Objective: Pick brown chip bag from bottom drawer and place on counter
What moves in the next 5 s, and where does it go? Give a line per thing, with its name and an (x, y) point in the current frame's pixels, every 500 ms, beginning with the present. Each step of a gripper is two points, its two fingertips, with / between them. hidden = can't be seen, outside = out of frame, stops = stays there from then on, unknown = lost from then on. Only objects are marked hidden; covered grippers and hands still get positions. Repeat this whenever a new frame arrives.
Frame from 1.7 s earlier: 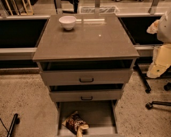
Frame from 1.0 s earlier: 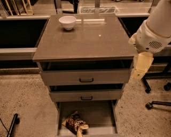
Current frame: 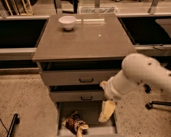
robot gripper: (100, 85)/(100, 121) (100, 85)/(99, 120) (97, 88)/(96, 123) (92, 93)/(90, 127) (87, 98)/(85, 131) (85, 98)/(83, 129) (84, 103)/(81, 131) (84, 109)/(81, 134) (83, 115)/(81, 136) (83, 114)/(79, 136) (81, 117)/(77, 134)

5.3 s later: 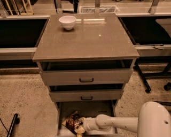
brown chip bag: (75, 124) (73, 123) (72, 123) (71, 121) (74, 116) (78, 110) (83, 103) (86, 93) (83, 88) (78, 79) (74, 68)
robot gripper: (79, 120)/(75, 130) (77, 122)/(75, 128) (76, 122)/(75, 126) (76, 121)/(75, 124) (79, 115)/(79, 118) (84, 106)/(84, 109) (88, 97)/(90, 101) (91, 84)/(92, 89) (88, 78)/(89, 82) (85, 67)/(86, 72) (84, 54)/(85, 60)

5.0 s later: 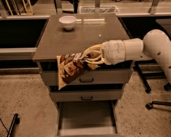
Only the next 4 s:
brown chip bag: (74, 68) (69, 56) (68, 51) (69, 47) (70, 44) (71, 41) (71, 40) (71, 42) (72, 43)
robot gripper: (84, 54)/(85, 60) (79, 42)/(81, 48) (77, 36)/(78, 42) (76, 33)/(77, 38) (77, 32)/(77, 36) (78, 30)/(77, 34) (78, 29)/(77, 33) (86, 20)/(75, 40) (94, 11)/(73, 46)

